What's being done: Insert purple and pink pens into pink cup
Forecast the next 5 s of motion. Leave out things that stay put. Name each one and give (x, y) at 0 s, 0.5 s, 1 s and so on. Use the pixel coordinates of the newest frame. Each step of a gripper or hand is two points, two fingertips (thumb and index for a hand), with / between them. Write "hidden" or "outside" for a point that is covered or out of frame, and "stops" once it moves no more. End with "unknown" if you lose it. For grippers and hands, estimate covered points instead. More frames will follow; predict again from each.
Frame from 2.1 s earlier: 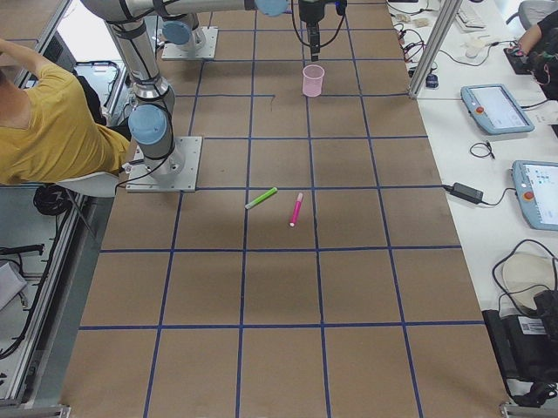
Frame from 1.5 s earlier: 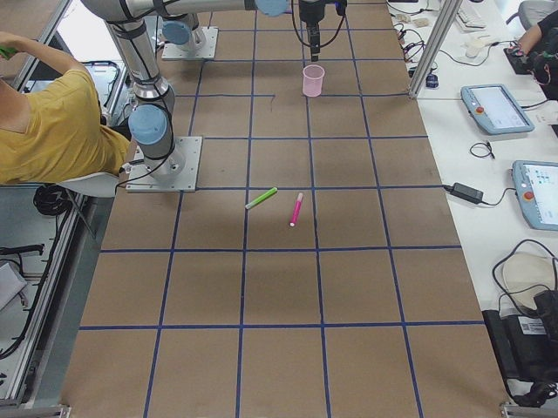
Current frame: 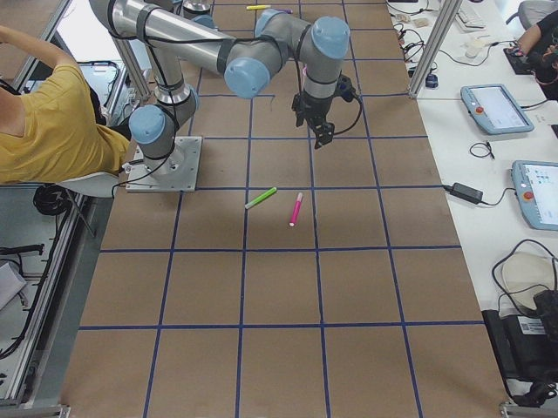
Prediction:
hand on the left: outside outside outside outside outside outside outside outside outside (10, 46)/(15, 39) (25, 56)/(29, 49)
robot's left gripper: outside outside/(290, 9) (292, 6)/(289, 14) (290, 7)/(288, 15) (289, 10)/(288, 15) (288, 13)/(288, 15) (290, 10)/(290, 11) (293, 3)/(293, 5) outside outside outside
robot's right gripper: (298, 134)/(317, 154) (289, 166)/(314, 181) (282, 185)/(307, 195) (286, 205)/(310, 210) (286, 214)/(309, 216) (288, 215)/(306, 216) (290, 215)/(303, 216) (293, 215)/(300, 216) (297, 213)/(301, 213) (313, 180)/(318, 179) (321, 123)/(325, 121)

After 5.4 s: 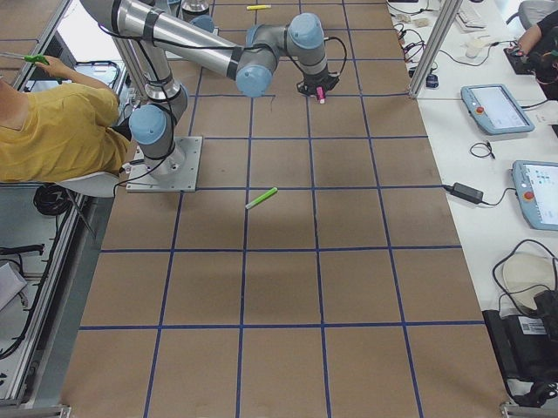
pink pen: (320, 92) (320, 68) (317, 66) (314, 66) (312, 69) (311, 77) stops
hand on the left: (36, 64)/(40, 57) (52, 69)/(54, 61) (66, 77)/(70, 69) (81, 84)/(87, 78) (90, 89)/(97, 83) outside outside (111, 103)/(117, 107) (109, 96)/(115, 98) (107, 89)/(112, 87) (112, 94)/(121, 89)
robot's left gripper: outside outside outside outside outside outside outside (328, 1)/(328, 2) (331, 11)/(332, 12) (331, 29)/(331, 29) (334, 39)/(334, 40)
robot's right gripper: (319, 91)/(323, 89) (320, 75)/(324, 73) (320, 66)/(324, 64) (313, 67)/(317, 66) (312, 71)/(316, 70) (307, 72)/(320, 67) (311, 61)/(326, 55) (313, 58)/(330, 55) (310, 61)/(328, 62) (304, 59)/(320, 64) (304, 57)/(314, 67)

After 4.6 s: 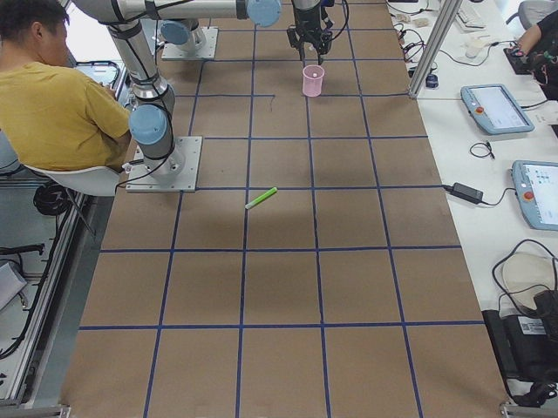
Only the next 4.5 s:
purple pen: hidden hidden (324, 56) (319, 68) (315, 78) stops
hand on the left: (106, 88)/(112, 86) (113, 94)/(122, 89) (119, 100)/(132, 92) (119, 102)/(131, 94) (119, 104)/(130, 97) (118, 105)/(129, 98) (117, 106)/(129, 100) (118, 108)/(131, 101) stops
hand on the right: outside outside (107, 110)/(116, 106) (112, 109)/(124, 103) (117, 109)/(130, 100) (115, 110)/(126, 101) (114, 112)/(124, 102) (117, 114)/(127, 105) (120, 116)/(131, 108) (121, 117)/(133, 110)
robot's left gripper: (331, 31)/(331, 31) (334, 40)/(334, 41) (332, 49)/(333, 50) (330, 53)/(330, 54) (329, 46)/(330, 49) (324, 29)/(327, 35) outside/(312, 2) outside stops
robot's right gripper: (303, 59)/(320, 64) (303, 57)/(313, 67) (300, 49)/(303, 66) (298, 51)/(301, 68) (300, 51)/(302, 68) (302, 52)/(304, 69) (307, 51)/(310, 68) stops

